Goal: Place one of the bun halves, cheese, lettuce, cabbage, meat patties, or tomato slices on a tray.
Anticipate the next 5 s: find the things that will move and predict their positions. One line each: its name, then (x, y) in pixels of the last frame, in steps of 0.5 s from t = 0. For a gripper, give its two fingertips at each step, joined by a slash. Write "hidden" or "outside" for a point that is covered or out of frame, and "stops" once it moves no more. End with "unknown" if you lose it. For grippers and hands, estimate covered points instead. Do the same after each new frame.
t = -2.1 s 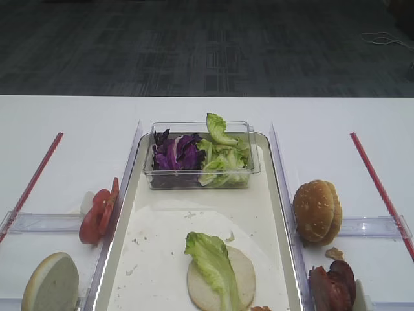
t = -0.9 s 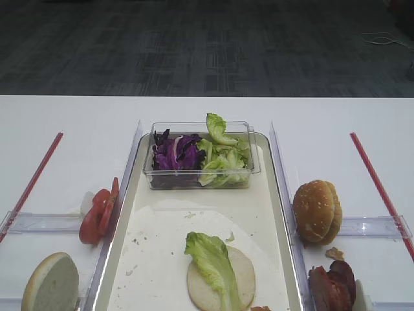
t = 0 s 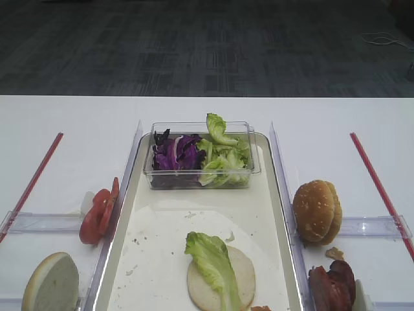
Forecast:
robot's right gripper: outside outside outside outside outside outside outside outside outside (392, 250)/outside (341, 263)/(370, 258)

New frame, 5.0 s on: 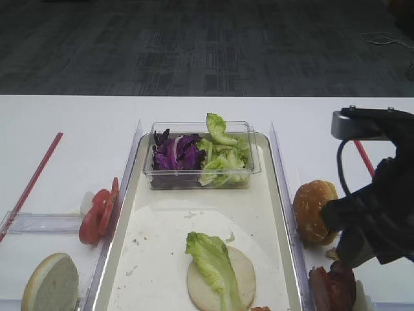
round pink meat slice: (322, 291) (323, 291) (324, 291) (325, 291) (327, 288) (330, 285) (330, 280) (319, 272) (293, 269) (254, 270) (231, 269)
robot's right gripper: (344, 261)/(372, 256) (314, 278)/(339, 273) (305, 289)/(329, 284) (313, 293)/(327, 289) (321, 291)/(327, 289) (324, 281)/(331, 279) (332, 274)/(339, 272) (324, 269)/(331, 267) (296, 248)/(302, 247) (253, 257)/(258, 257) (224, 249)/(228, 249)

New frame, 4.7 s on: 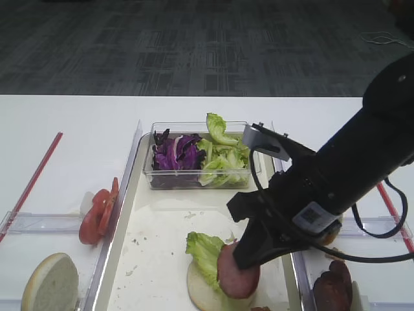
round pink meat slice: (237, 271) (226, 267) (214, 264) (210, 265) (211, 268) (211, 271) (212, 274) (216, 275) (218, 276) stops
robot's right gripper: (239, 261)/(244, 261) (223, 242)/(227, 243) (217, 253)/(221, 254) (213, 256)/(217, 258) (214, 252)/(218, 253) (215, 261)/(219, 263) (213, 261)/(219, 264) (206, 257)/(225, 267) (208, 250)/(230, 260) (218, 245)/(241, 253) (221, 232)/(244, 240)

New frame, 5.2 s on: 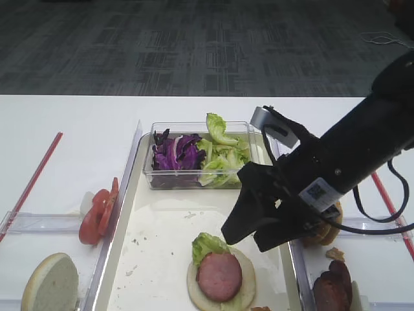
robot's right gripper: (228, 236)/(252, 242) (250, 222)/(277, 226) (284, 218)/(314, 218) (312, 219)/(345, 217) (332, 218)/(362, 213) (380, 203)/(411, 200) (406, 200)/outside outside outside outside outside

